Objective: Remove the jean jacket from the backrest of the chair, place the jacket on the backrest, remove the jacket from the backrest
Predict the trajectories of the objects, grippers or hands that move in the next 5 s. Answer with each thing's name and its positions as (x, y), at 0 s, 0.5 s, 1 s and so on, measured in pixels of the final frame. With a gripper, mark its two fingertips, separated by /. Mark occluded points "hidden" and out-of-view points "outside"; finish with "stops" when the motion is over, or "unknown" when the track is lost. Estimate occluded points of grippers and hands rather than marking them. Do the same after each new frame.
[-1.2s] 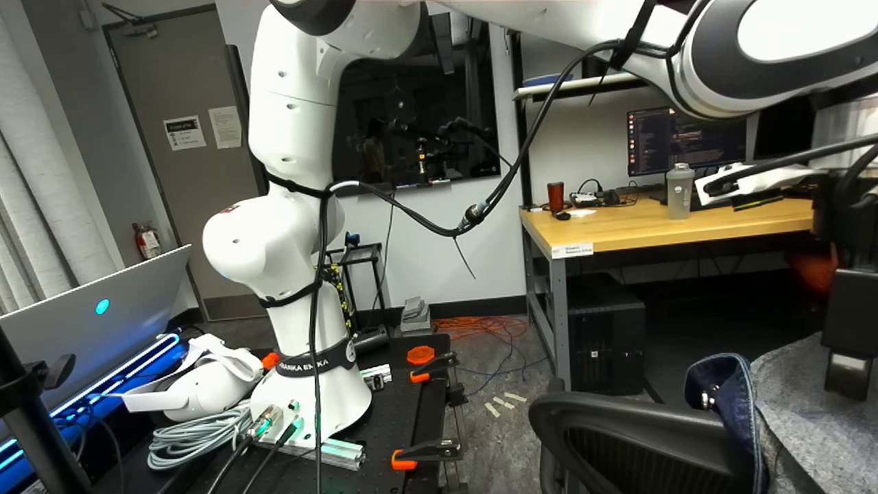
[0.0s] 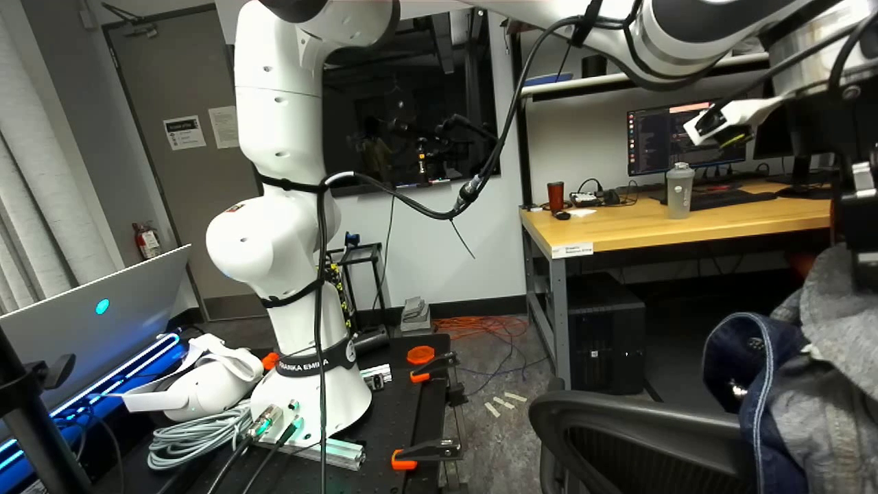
blue jean jacket: (812, 390) (836, 278) (826, 254) (814, 261) (795, 266) (770, 307) (734, 360) hidden hidden hidden hidden
gripper: outside/(877, 291) outside outside/(874, 46) (867, 39)/(861, 41) (791, 71)/(785, 72) (767, 177)/(762, 175) (730, 306)/(727, 302) (728, 345)/(710, 328) (774, 333)/(737, 310) (780, 295)/(742, 276) (757, 256)/(721, 242)

